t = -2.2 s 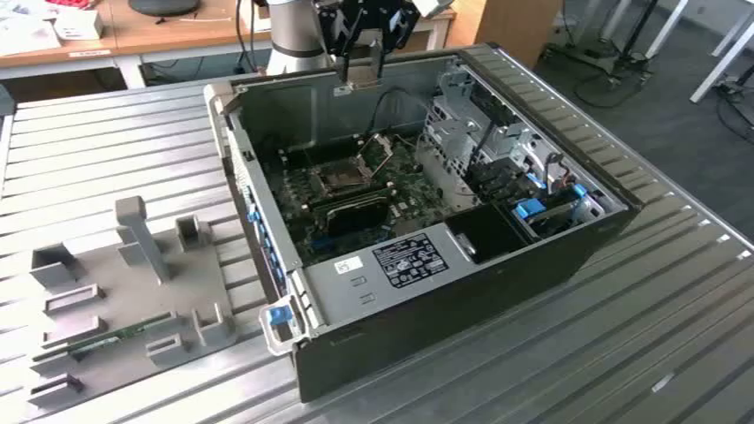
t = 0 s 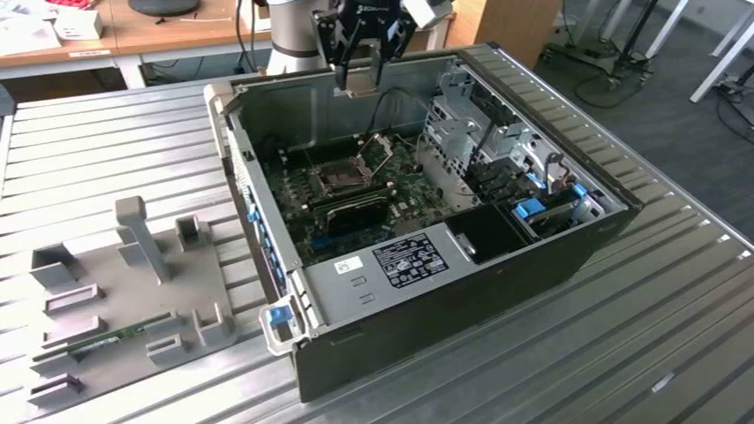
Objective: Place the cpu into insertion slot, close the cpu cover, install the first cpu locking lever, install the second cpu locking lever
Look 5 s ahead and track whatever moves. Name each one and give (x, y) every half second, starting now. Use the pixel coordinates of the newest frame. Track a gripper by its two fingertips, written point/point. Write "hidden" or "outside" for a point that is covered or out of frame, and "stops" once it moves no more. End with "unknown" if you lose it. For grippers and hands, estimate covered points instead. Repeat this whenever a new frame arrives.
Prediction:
square silver CPU: (360, 84) (360, 85) (360, 87) (360, 88) (359, 90) (358, 91) (358, 94) (357, 97) stops
gripper: (371, 85)/(343, 90) (371, 86)/(343, 91) (371, 87)/(343, 92) (371, 89)/(343, 93) (370, 90)/(342, 94) (369, 91)/(341, 96) (368, 94)/(340, 98) (367, 96)/(340, 101) stops

